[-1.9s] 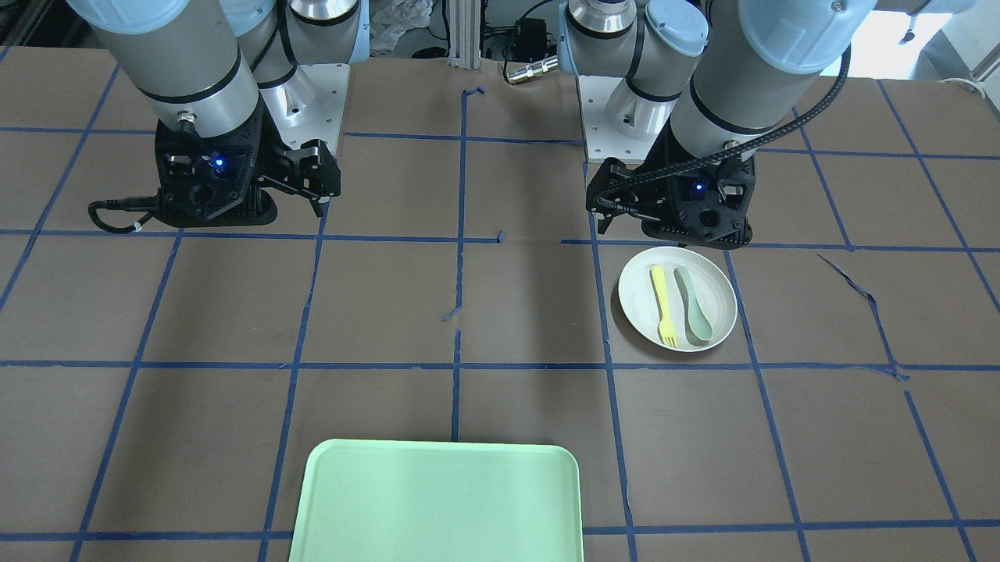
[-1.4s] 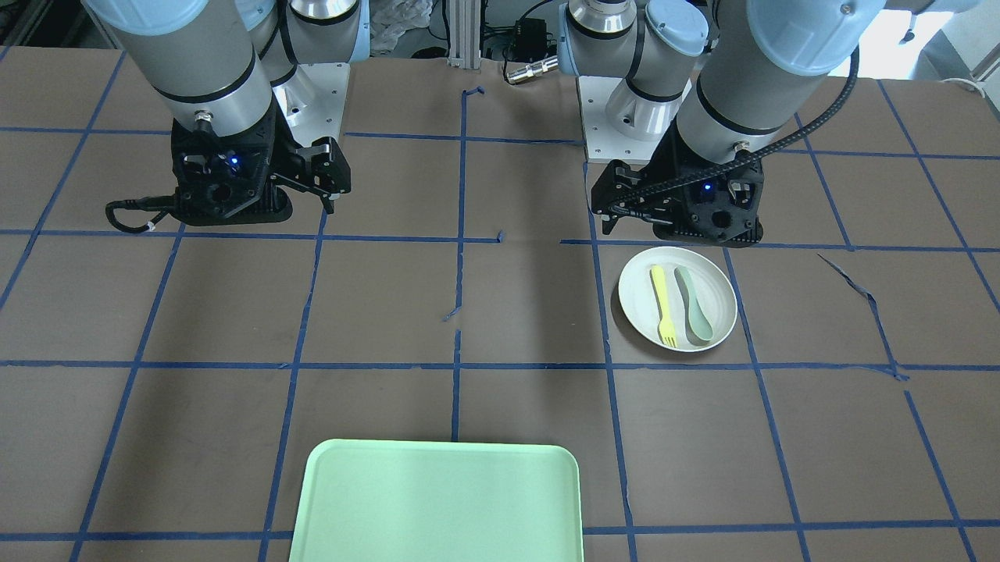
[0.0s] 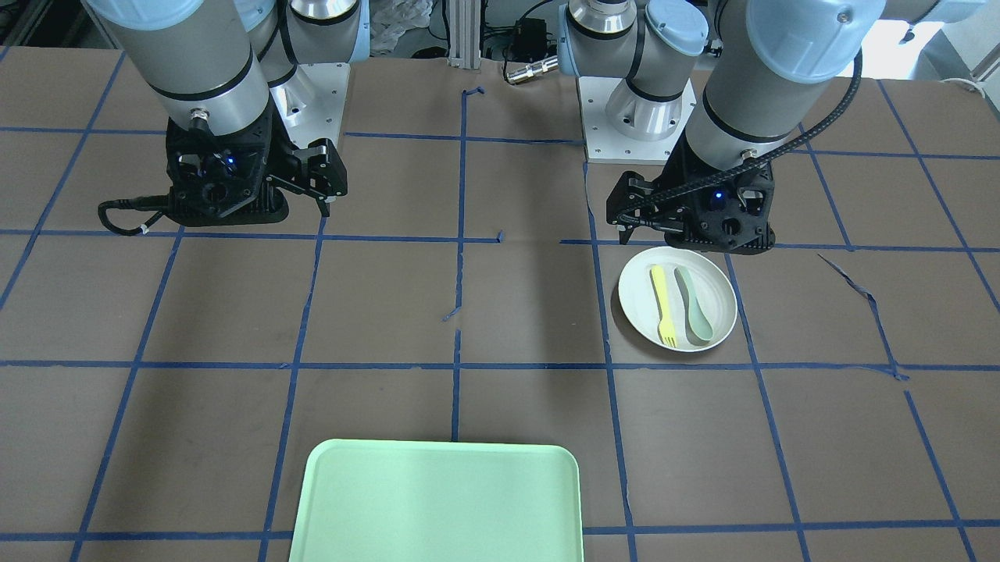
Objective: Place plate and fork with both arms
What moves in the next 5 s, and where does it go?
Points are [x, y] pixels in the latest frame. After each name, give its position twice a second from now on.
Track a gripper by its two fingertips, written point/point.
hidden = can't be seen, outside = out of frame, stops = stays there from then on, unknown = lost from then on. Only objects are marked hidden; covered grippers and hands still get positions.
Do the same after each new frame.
robot's left gripper: [698, 247]/[625, 241] [695, 252]/[623, 247] [746, 264]/[676, 265] [808, 287]/[749, 293] [798, 304]/[745, 303] [770, 306]/[721, 303] [751, 301]/[705, 296] [745, 300]/[704, 296] [733, 301]/[707, 298] [725, 304]/[720, 303] [744, 314]/[740, 313]
robot's right gripper: [324, 211]/[242, 216] [327, 214]/[246, 218] [333, 223]/[255, 227] [336, 229]/[257, 233] [337, 229]/[260, 233] [339, 231]/[262, 235] [341, 232]/[265, 236] [340, 241]/[265, 243] stops

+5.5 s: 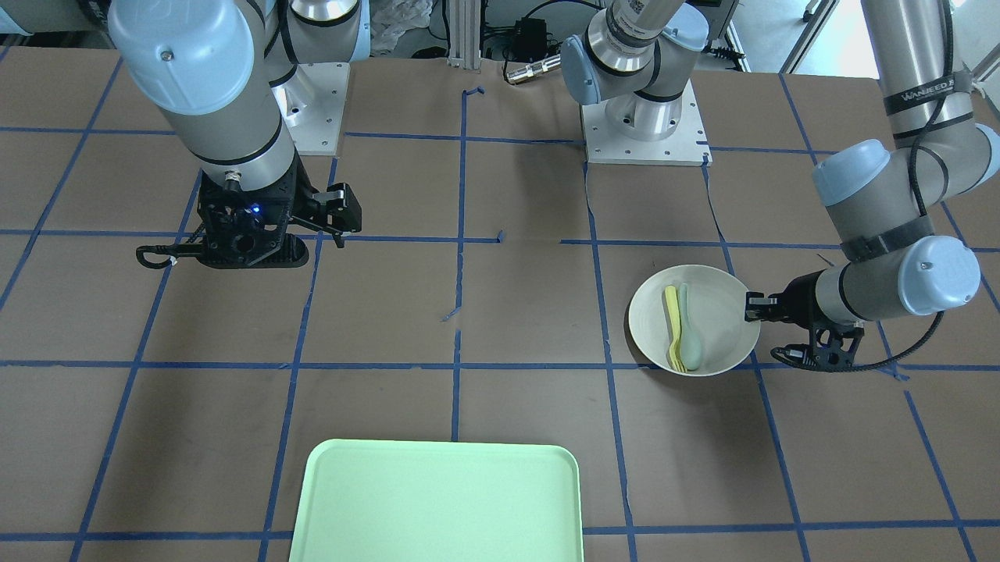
white round plate: [694, 320] [682, 328] [653, 352] [591, 404] [539, 452] [498, 496] [464, 526] [447, 521] [442, 518] stops
yellow plastic fork: [673, 328] [657, 335] [625, 361] [566, 416] [515, 465] [474, 506] [439, 534] [424, 531] [417, 530] stops
pale green spoon: [687, 329] [671, 335] [640, 356] [582, 405] [532, 451] [493, 494] [459, 525] [442, 520] [436, 520] stops
robot's left gripper: [749, 315]/[746, 315] [739, 320]/[737, 320] [718, 334]/[716, 334] [649, 373]/[647, 373] [593, 446]/[590, 446] [555, 505]/[552, 505] [534, 523]/[531, 523] [517, 518]/[514, 518] [529, 518]/[501, 515] [628, 477]/[566, 476] [716, 432]/[655, 429]
robot's right gripper: [339, 242]/[262, 244] [338, 242]/[262, 244] [332, 242]/[255, 244] [328, 242]/[251, 243] [327, 241]/[250, 242] [331, 240]/[254, 242] [333, 239]/[256, 242] [333, 240]/[256, 242] [332, 240]/[255, 242] [336, 280]/[257, 283] [349, 365]/[272, 369]

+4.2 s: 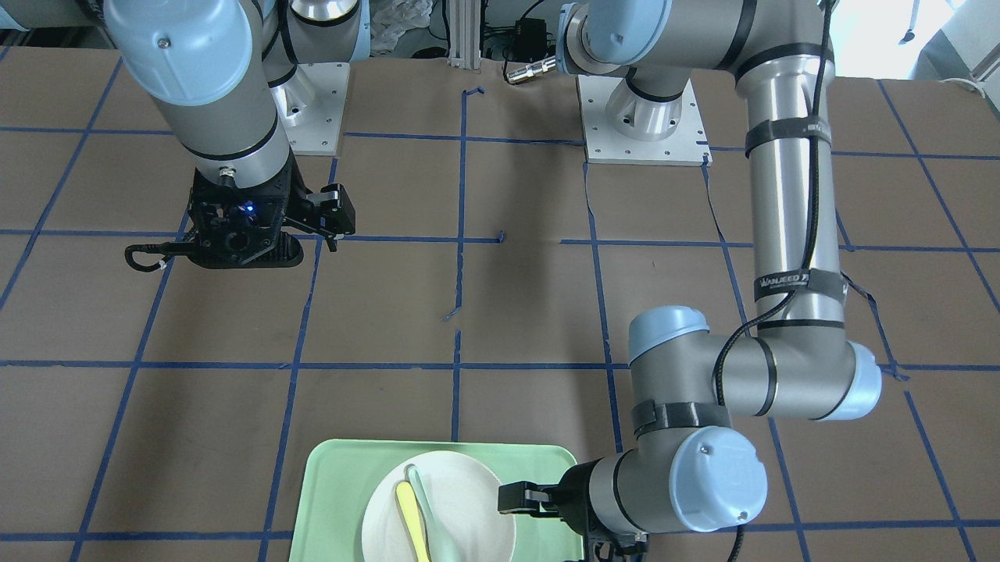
robot's left gripper: [561, 510]/[510, 505] [681, 449]/[621, 450] [721, 430]/[660, 425] [719, 432]/[660, 427] [756, 416]/[696, 413] [793, 371]/[727, 368] stops
robot's right gripper: [331, 247]/[254, 250] [342, 326]/[265, 330] [354, 398]/[278, 406] [380, 453]/[321, 465] [401, 488]/[362, 498] [418, 506]/[387, 515] [424, 529]/[397, 537] [423, 525]/[397, 533] [424, 521]/[399, 529] [425, 517]/[398, 525] [421, 517]/[403, 522]

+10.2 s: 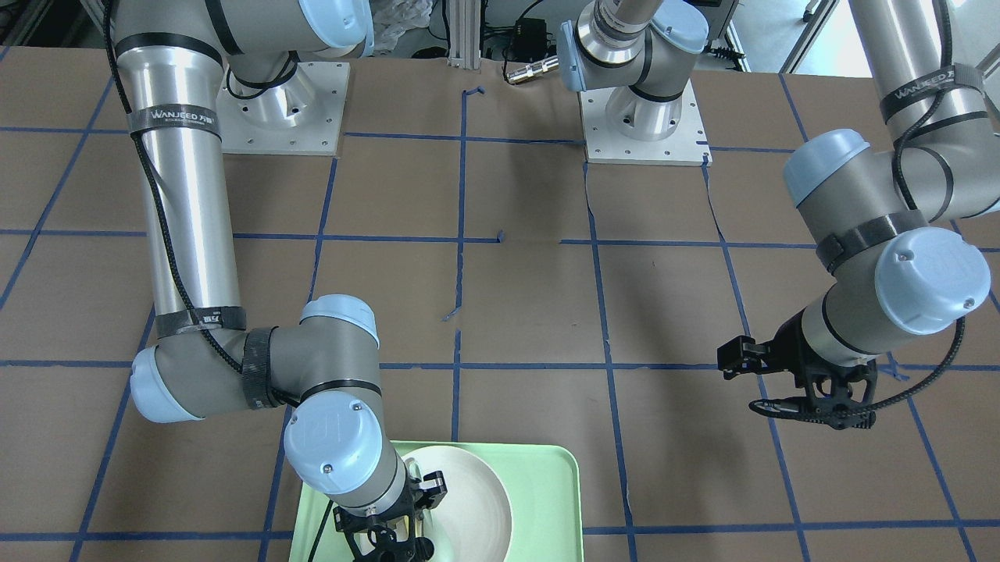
yellow plastic fork: [416, 520] [413, 518] [384, 517] [352, 516] [340, 515] [351, 514] [340, 512] stops
robot's left gripper: [793, 380]/[728, 373] [792, 380]/[728, 373] [792, 380]/[727, 373] [792, 380]/[727, 373] [790, 378]/[726, 371] [788, 376]/[724, 370] [783, 374]/[720, 367] [784, 374]/[721, 367] [809, 348]/[739, 347] [772, 290]/[703, 300] [741, 262]/[670, 271]
robot's right gripper: [419, 513]/[396, 521] [418, 510]/[399, 517] [410, 499]/[404, 501] [378, 499]/[372, 501] [351, 502]/[344, 503] [359, 499]/[354, 500] [357, 492]/[331, 496] [345, 477]/[280, 482] [291, 400]/[215, 404] [283, 309]/[201, 312] [276, 284]/[194, 286]

